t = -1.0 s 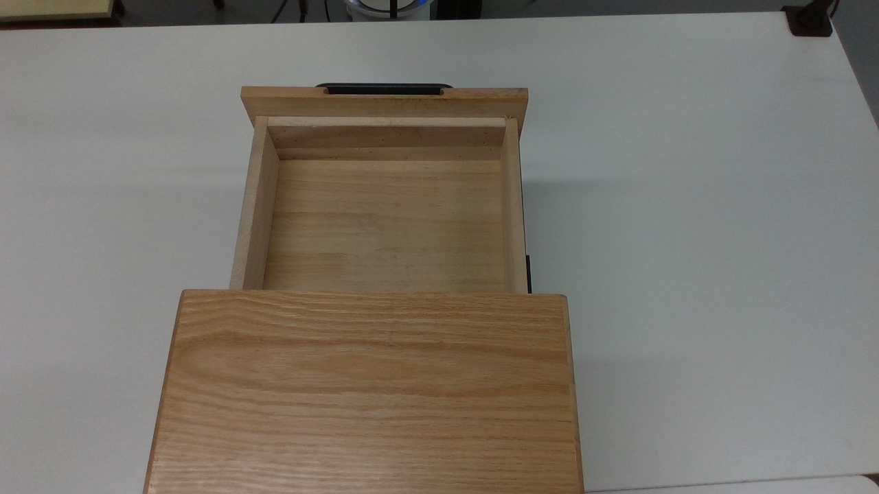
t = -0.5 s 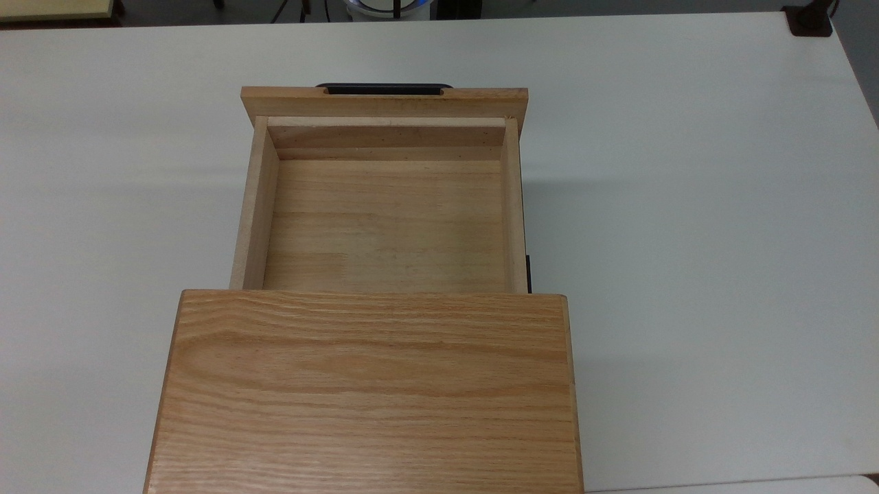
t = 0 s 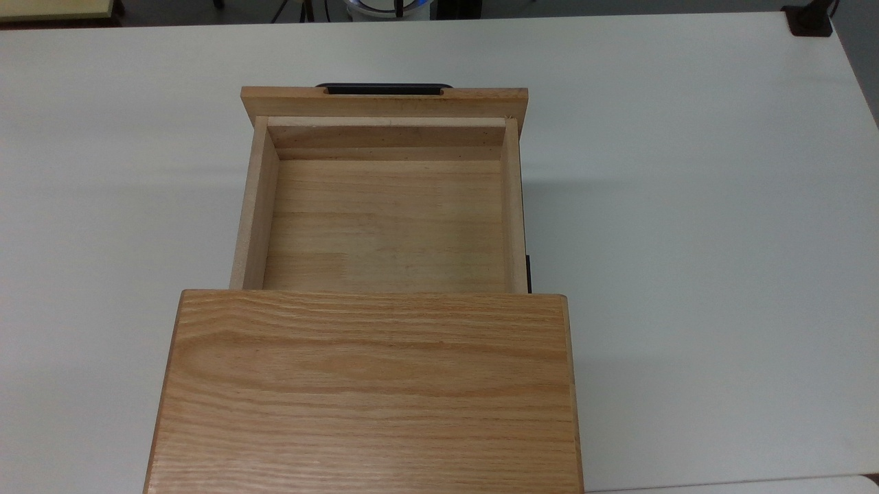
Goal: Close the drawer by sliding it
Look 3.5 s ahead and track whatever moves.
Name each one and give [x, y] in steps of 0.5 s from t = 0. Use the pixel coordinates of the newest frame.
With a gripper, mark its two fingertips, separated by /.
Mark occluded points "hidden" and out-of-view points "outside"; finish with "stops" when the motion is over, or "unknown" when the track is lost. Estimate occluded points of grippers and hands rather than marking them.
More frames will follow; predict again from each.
wooden drawer with black handle: [383, 204] [383, 204] [382, 232] [377, 317] [372, 408] stops
gripper: [316, 15]/[396, 10] [338, 47]/[394, 35] [384, 117]/[385, 117] [371, 199]/[372, 199] [364, 284]/[364, 285] [350, 272]/[368, 280] [373, 73]/[445, 104] outside/[466, 18]

